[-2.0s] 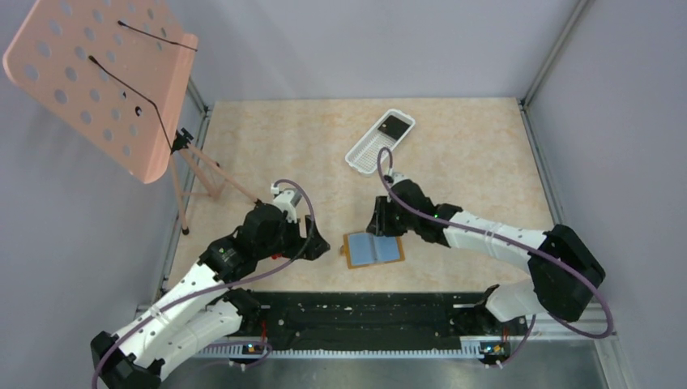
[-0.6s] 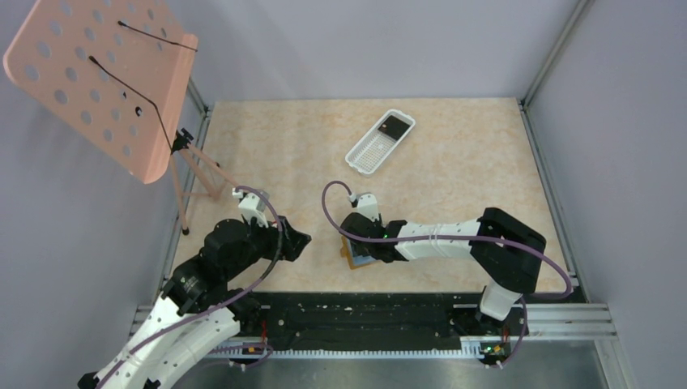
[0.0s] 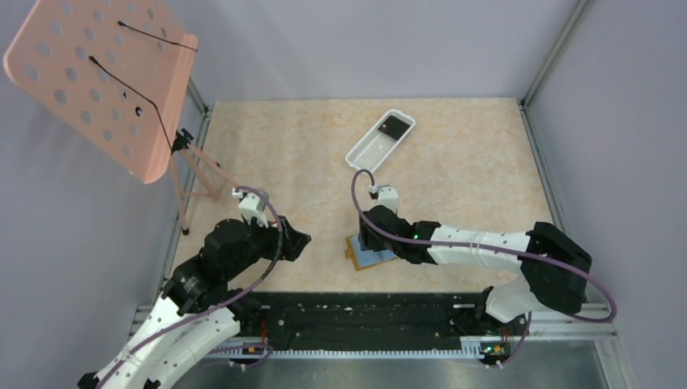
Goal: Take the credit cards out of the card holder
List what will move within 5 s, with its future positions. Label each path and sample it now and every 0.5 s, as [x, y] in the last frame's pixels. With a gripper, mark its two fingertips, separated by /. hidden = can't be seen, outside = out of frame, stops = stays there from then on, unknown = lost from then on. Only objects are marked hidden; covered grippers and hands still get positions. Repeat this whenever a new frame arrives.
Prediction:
tan card holder with blue sleeves: [376, 249] [376, 249] [375, 249] [374, 249] [373, 248] [373, 248] [373, 250] [377, 250] [384, 250] stops
robot's left gripper: [287, 233]/[309, 237] [286, 233]/[308, 237] [286, 233]/[308, 237] [286, 233]/[308, 237] [285, 233]/[307, 237] [284, 233]/[307, 237] [284, 232]/[307, 236] [291, 236]/[313, 239] [316, 243]/[336, 244] [336, 246]/[355, 245] [347, 252]/[365, 252]
robot's right gripper: [360, 238]/[374, 235] [359, 246]/[374, 242] [354, 251]/[370, 247] [352, 252]/[369, 247] [350, 252]/[367, 247] [352, 252]/[363, 248] [356, 251]/[364, 249] [366, 244]/[374, 244] [389, 242]/[391, 243] [396, 243]/[407, 245] [395, 240]/[408, 241]

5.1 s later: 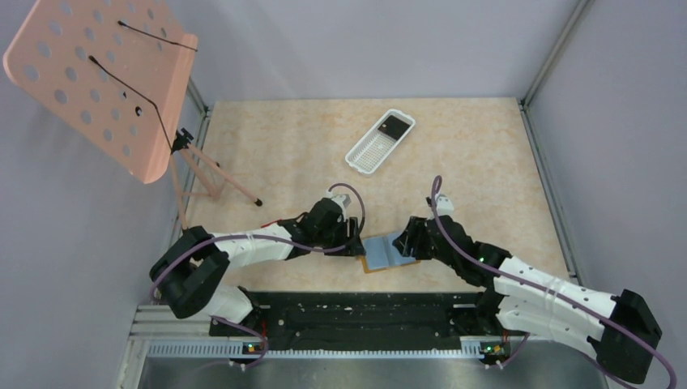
robot's right gripper: [394, 241]/[407, 242] [383, 248]/[400, 247] [377, 256]/[394, 254] [371, 257]/[388, 254] [382, 248]/[393, 247] [398, 246]/[411, 246] [381, 246]/[394, 244] [376, 253]/[393, 251] [372, 258]/[387, 255] [382, 253]/[391, 252] [372, 257]/[388, 253]

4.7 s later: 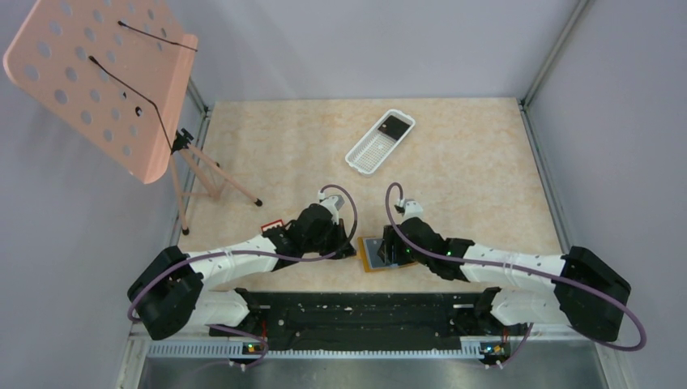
robot's right gripper: [378, 252]/[391, 250] [370, 261]/[386, 257] [370, 260]/[385, 256] [371, 259]/[388, 255] [368, 260]/[387, 256] [365, 261]/[384, 256] [372, 257]/[386, 255] stops

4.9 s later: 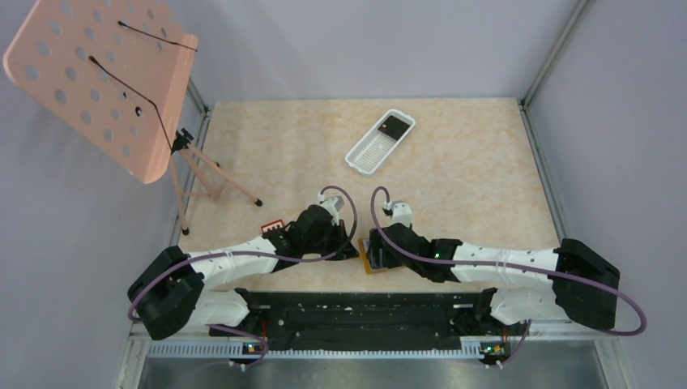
robot's left gripper: [357, 255]/[358, 255] [358, 254]/[358, 254] [357, 254]/[357, 254] [355, 255]/[355, 255] [348, 257]/[348, 257] [347, 235]/[357, 236] [374, 248]/[380, 249] [373, 249]/[380, 249] [376, 249]/[383, 249] stops
robot's right gripper: [368, 254]/[387, 250] [370, 259]/[390, 256] [371, 258]/[388, 255] [383, 251]/[401, 249] [405, 244]/[423, 244] [399, 241]/[409, 241] [395, 242]/[402, 242] [398, 247]/[403, 247] stops

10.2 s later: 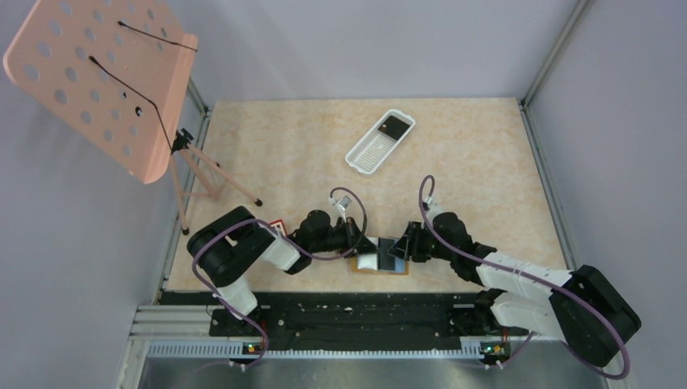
black credit card: [386, 255] [386, 255] [384, 256] [380, 255] [369, 247] [359, 230] [347, 226] [345, 227] [352, 217] [372, 187] [392, 157]
robot's left gripper: [380, 250]/[380, 250] [378, 250]/[378, 250] [377, 253]/[377, 253] [373, 252]/[373, 252] [362, 245]/[362, 245] [351, 229]/[351, 229] [337, 225]/[337, 225] [336, 228]/[336, 228] [329, 226]/[335, 217] [320, 230]/[334, 227] [294, 211]/[324, 216]
robot's right gripper: [389, 251]/[395, 251] [389, 251]/[398, 251] [392, 254]/[392, 254] [397, 253]/[397, 253] [399, 245]/[402, 245] [386, 217]/[392, 212] [359, 257]/[364, 238] [354, 235]/[354, 234] [361, 227]/[361, 227] [386, 213]/[386, 213] [410, 162]/[410, 162]

